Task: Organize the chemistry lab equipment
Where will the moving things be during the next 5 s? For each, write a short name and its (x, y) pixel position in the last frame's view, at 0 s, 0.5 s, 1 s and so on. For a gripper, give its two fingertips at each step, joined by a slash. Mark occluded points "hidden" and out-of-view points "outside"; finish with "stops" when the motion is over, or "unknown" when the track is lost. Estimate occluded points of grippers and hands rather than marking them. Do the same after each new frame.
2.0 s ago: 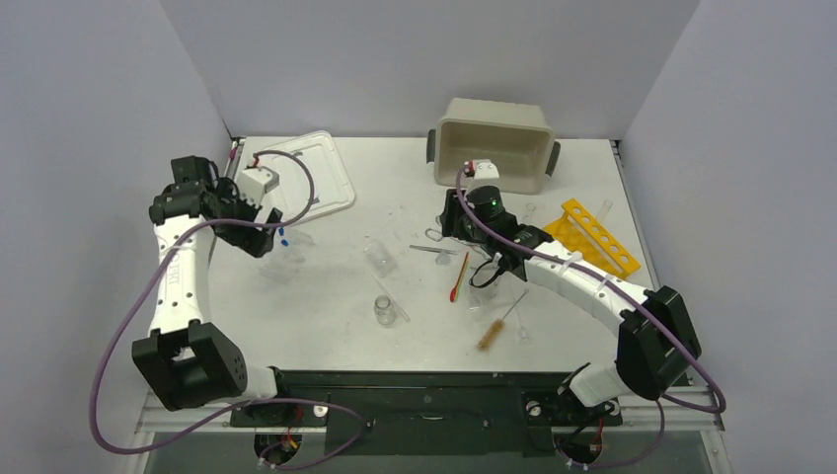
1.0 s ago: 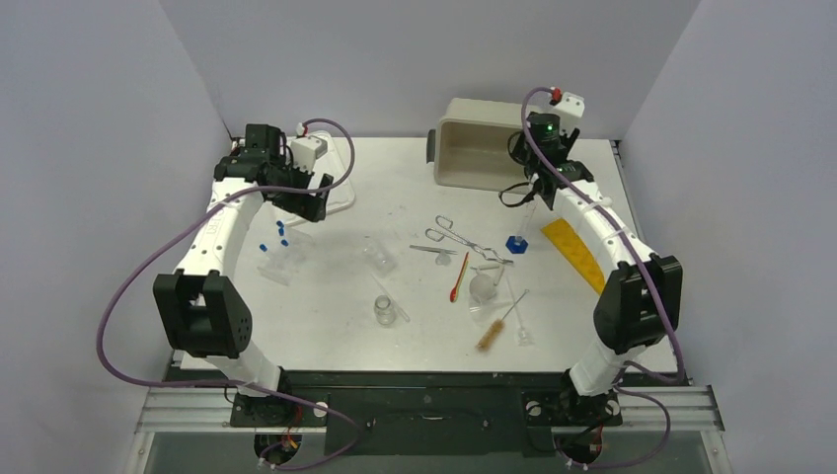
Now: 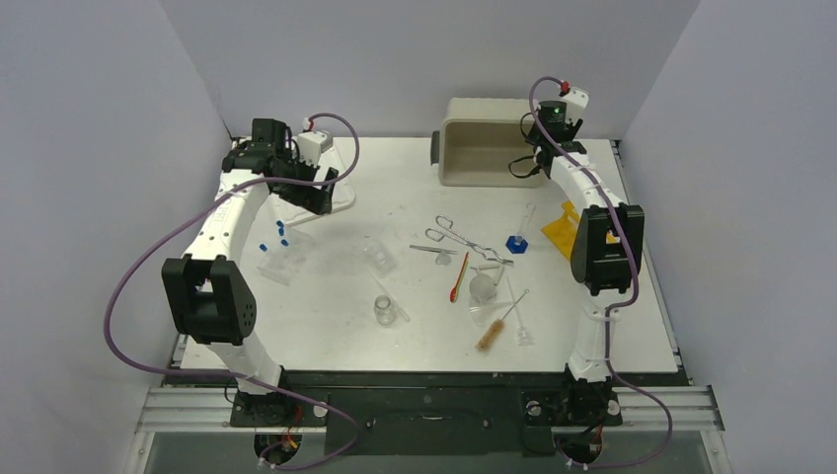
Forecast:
beige plastic bin: (494, 143) (492, 141) (493, 139) (493, 138) (492, 138) (492, 139) (492, 139) (492, 139) (493, 138) (487, 136) (466, 150)
robot's right gripper: (541, 135)/(557, 142) (530, 133)/(543, 136) (539, 128)/(561, 130) (535, 111)/(551, 111) (500, 127)/(504, 126) (480, 141)/(486, 139) (483, 98)/(509, 103) (490, 102)/(498, 127) (499, 90)/(503, 105) (493, 101)/(494, 105) (465, 122)/(466, 127)

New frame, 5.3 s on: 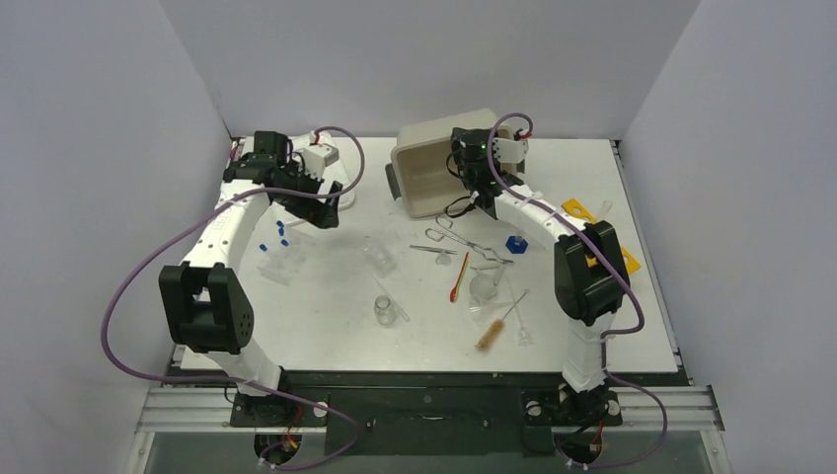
beige plastic bin: (451, 162) (471, 149) (457, 156) (445, 170) (438, 177) (438, 170) (437, 161) (430, 154) (424, 147) stops
robot's left gripper: (310, 207)/(338, 223) (343, 181)/(368, 193) (373, 173)/(395, 182) (372, 184)/(394, 194) (383, 188)/(390, 191) (380, 175)/(384, 175) (374, 168)/(382, 167) (362, 169)/(379, 168) (359, 172)/(382, 172) (355, 165)/(380, 166) (357, 170)/(380, 174)
robot's right gripper: (458, 130)/(459, 134) (474, 111)/(475, 116) (464, 127)/(465, 132) (447, 139)/(448, 144) (444, 141)/(444, 145) (436, 115)/(444, 135) (466, 121)/(487, 143) (487, 140)/(513, 152) (480, 140)/(501, 150) (478, 147)/(492, 153) (478, 161)/(485, 164)

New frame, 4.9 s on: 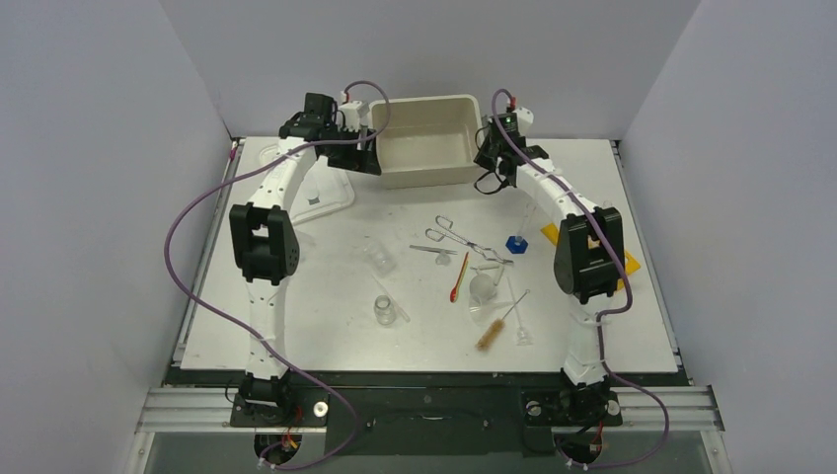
beige plastic bin: (425, 141) (426, 156) (424, 175) (421, 181) (423, 181) (425, 181) (425, 181) (425, 181) (425, 181) (424, 180) (419, 178)
robot's left gripper: (357, 169)/(380, 173) (360, 191)/(380, 195) (359, 185)/(379, 190) (359, 186)/(380, 192) (354, 180)/(377, 187) (350, 178)/(374, 185) (345, 181)/(369, 188) (341, 181)/(365, 187) stops
robot's right gripper: (478, 159)/(485, 162) (477, 177)/(483, 179) (482, 181)/(487, 184) (471, 187)/(501, 198) (479, 220)/(513, 225) (505, 260)/(525, 270) (504, 256)/(517, 267) (510, 248)/(519, 258) (507, 247)/(518, 260) (505, 252)/(512, 261) (505, 254)/(507, 257)

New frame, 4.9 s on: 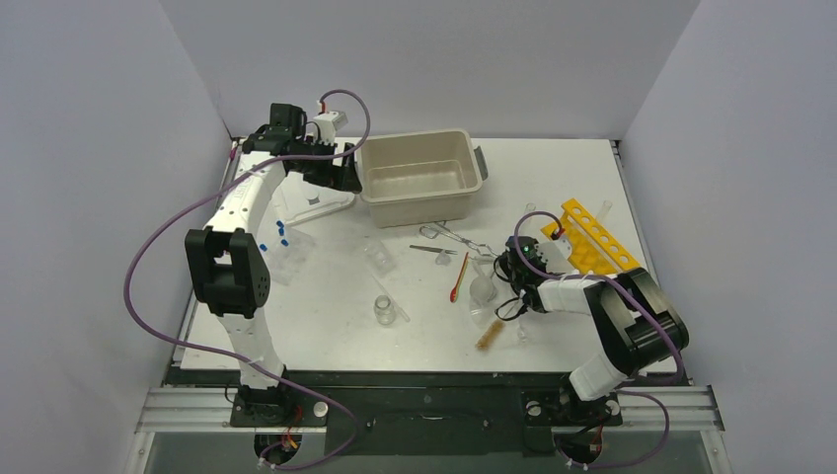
metal crucible tongs: (459, 240) (465, 238) (477, 240) (486, 238) (475, 210) (457, 189) (438, 170) (431, 169) (421, 179) (421, 194) (421, 199)
clay wire triangle: (488, 266) (492, 262) (505, 264) (527, 279) (538, 273) stops
small translucent dish: (443, 259) (443, 259) (443, 260) (442, 267) (445, 275) stops
robot's left gripper: (337, 182)/(361, 188) (336, 182)/(360, 188) (335, 172)/(360, 177) (348, 173)/(372, 175) (353, 175)/(375, 178) (357, 173)/(375, 178) (349, 171)/(377, 181) (343, 162)/(372, 170) (345, 176)/(374, 185) (339, 177)/(369, 189) (339, 188)/(368, 201)
robot's right gripper: (505, 254)/(507, 257) (513, 244)/(516, 246) (522, 234)/(525, 236) (524, 217)/(527, 218) (514, 186)/(518, 187) (514, 170)/(518, 171) (480, 139)/(483, 140) (464, 139)/(467, 140) (450, 159)/(453, 159) (458, 192)/(461, 193) (456, 184)/(459, 185)

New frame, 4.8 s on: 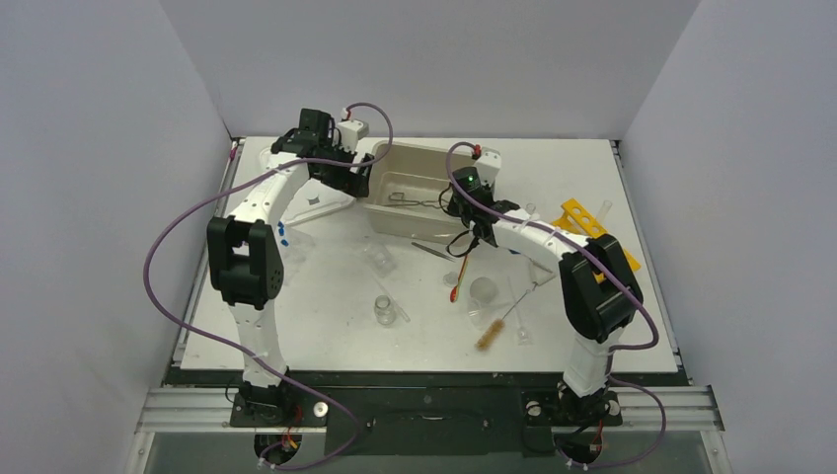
clay wire triangle: (540, 272) (540, 272) (540, 272) (540, 272) hidden hidden hidden hidden hidden hidden (449, 198)
robot's left gripper: (339, 181)/(368, 194) (341, 198)/(368, 211) (343, 198)/(370, 211) (326, 171)/(356, 180) (308, 162)/(339, 167) (283, 162)/(318, 165) (271, 167)/(308, 170) (272, 172)/(309, 175) (276, 173)/(312, 175) (277, 175)/(313, 177) (278, 179)/(313, 183)
robot's right gripper: (458, 198)/(461, 199) (453, 173)/(458, 175) (440, 173)/(465, 180) (442, 159)/(483, 164) (511, 244)/(544, 257) (526, 265)/(546, 275) (529, 268)/(541, 274) (535, 272)/(538, 274) (520, 251)/(524, 252) (454, 183)/(458, 184) (444, 180)/(448, 181)

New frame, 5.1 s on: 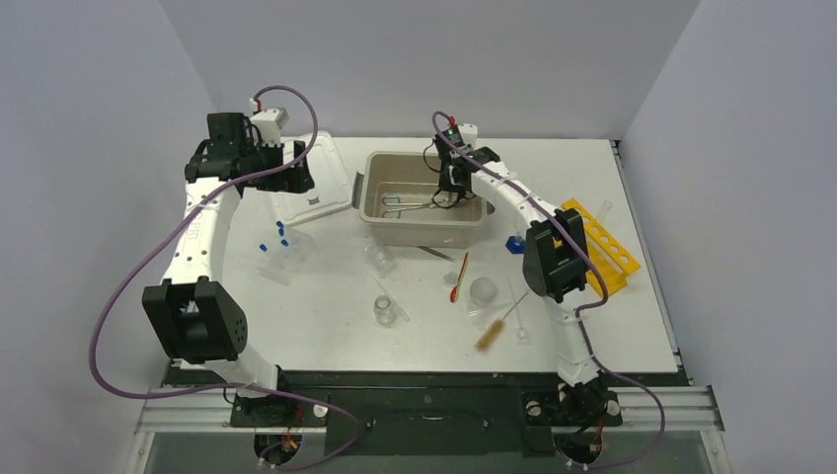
robot's right gripper: (448, 187)/(452, 187) (442, 180)/(467, 182) (429, 211)/(456, 202) (431, 273)/(454, 258) (432, 263)/(451, 250) (428, 264)/(441, 257) (424, 273)/(435, 267) (433, 260)/(452, 250) (433, 262)/(451, 252) (425, 264)/(434, 259) (430, 265)/(432, 264)

